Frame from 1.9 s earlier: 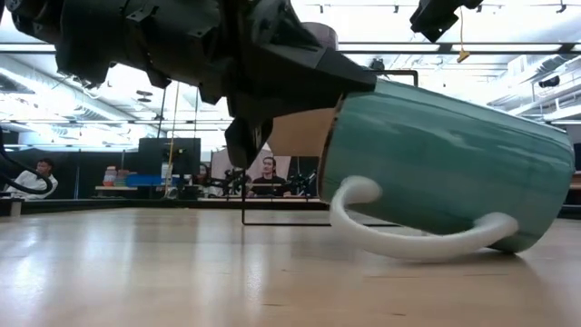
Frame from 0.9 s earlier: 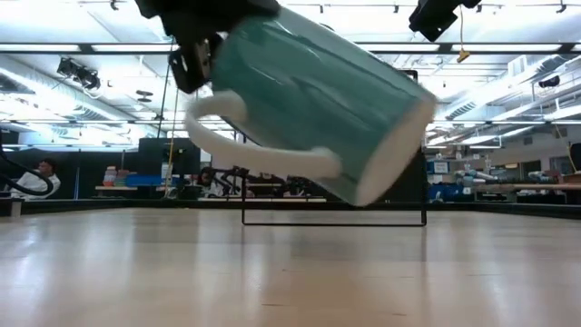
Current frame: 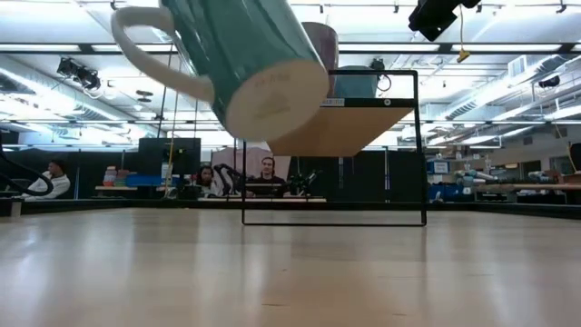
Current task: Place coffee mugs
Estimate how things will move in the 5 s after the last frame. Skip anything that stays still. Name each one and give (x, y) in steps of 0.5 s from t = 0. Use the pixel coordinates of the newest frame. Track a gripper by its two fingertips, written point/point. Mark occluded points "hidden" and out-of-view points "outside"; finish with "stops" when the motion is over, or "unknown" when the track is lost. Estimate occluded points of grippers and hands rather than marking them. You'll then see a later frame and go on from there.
green mug with white handle: (241, 50) (229, 136) (232, 136) (240, 141) (247, 145) (247, 145) (247, 145) (247, 145) (296, 144) (312, 143) (329, 143)
robot's left gripper: outside (230, 53)/(231, 48) (233, 61)/(233, 54) (241, 59)/(242, 47) (258, 50)/(262, 19) (248, 12)/outside (166, 53)/(158, 32) (186, 112)/(182, 99) (231, 100)/(233, 75) (249, 104)/(253, 76) (248, 103)/(251, 75)
robot's right gripper: (422, 16)/(413, 28) (422, 16)/(413, 28) (422, 16)/(413, 28) (422, 16)/(413, 28) (422, 16)/(413, 28) outside outside outside outside outside/(399, 2) (425, 8)/(393, 29)

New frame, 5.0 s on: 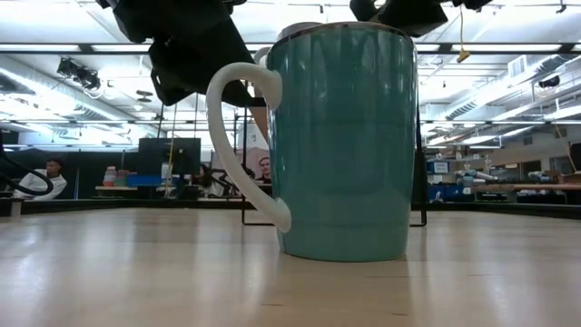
green mug with white handle: (329, 143) (327, 143) (329, 143) (359, 144) (381, 147) (399, 152) (412, 121) (423, 62) (424, 21) (419, 5) (402, 10)
robot's left gripper: (248, 103)/(251, 75) (248, 103)/(251, 75) (258, 91)/(262, 59) (277, 98)/(285, 68) (292, 96)/(302, 65) (293, 95)/(303, 65) (290, 94)/(298, 61) (278, 80)/(280, 39) (276, 79)/(279, 38) (280, 81)/(285, 42) (280, 81)/(285, 42)
robot's right gripper: (425, 8)/(393, 29) (422, 61)/(395, 74) (408, 34)/(381, 49) (436, 52)/(405, 66) (458, 89)/(426, 97) (459, 108)/(438, 112) (459, 102)/(453, 103) (504, 19)/(496, 22) outside outside outside

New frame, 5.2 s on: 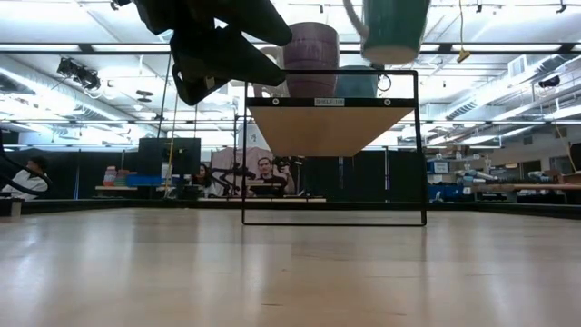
green mug with white handle: (392, 14) (388, 39) (379, 49) (370, 54) (364, 55) (358, 57) (353, 58) stops
purple mug with white handle: (302, 64) (302, 64) (302, 64) (301, 65) (296, 65) (292, 66) stops
robot's left gripper: (280, 81)/(285, 42) (281, 81)/(287, 42) (286, 86)/(295, 50) stops
robot's right gripper: outside (426, 21)/(422, 21) (419, 18)/(416, 19) (411, 36)/(408, 36) (398, 38)/(390, 38) (398, 38)/(388, 38) (387, 32)/(374, 34) (387, 32)/(374, 34) (387, 30)/(368, 33) (377, 10)/(360, 12) outside

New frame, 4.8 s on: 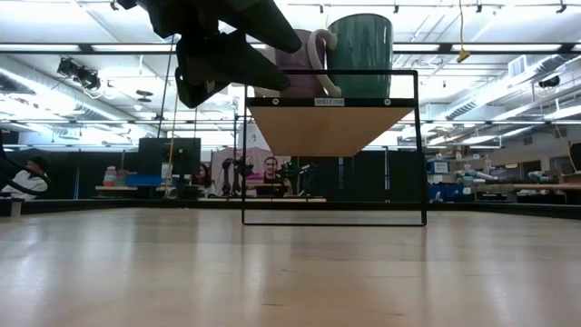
robot's left gripper: (286, 86)/(295, 50) (287, 85)/(296, 48) (288, 84)/(296, 47) (287, 84)/(296, 47) (287, 84)/(296, 47) (290, 80)/(299, 42) (290, 79)/(299, 42) (304, 64)/(313, 25) outside outside outside
robot's right gripper: outside outside outside outside/(458, 10) (490, 9)/(474, 24) (483, 19)/(468, 34) (461, 57)/(451, 67) (455, 85)/(447, 94) stops

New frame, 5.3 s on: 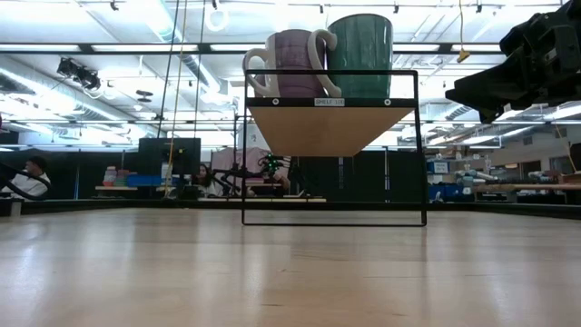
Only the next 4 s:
robot's left gripper: outside (127, 17)/(114, 2) (133, 54)/(120, 42) (142, 64)/(130, 54) (150, 72)/(139, 64) (154, 80)/(146, 73) (154, 78)/(146, 71) (154, 74)/(146, 66) (154, 73)/(146, 65)

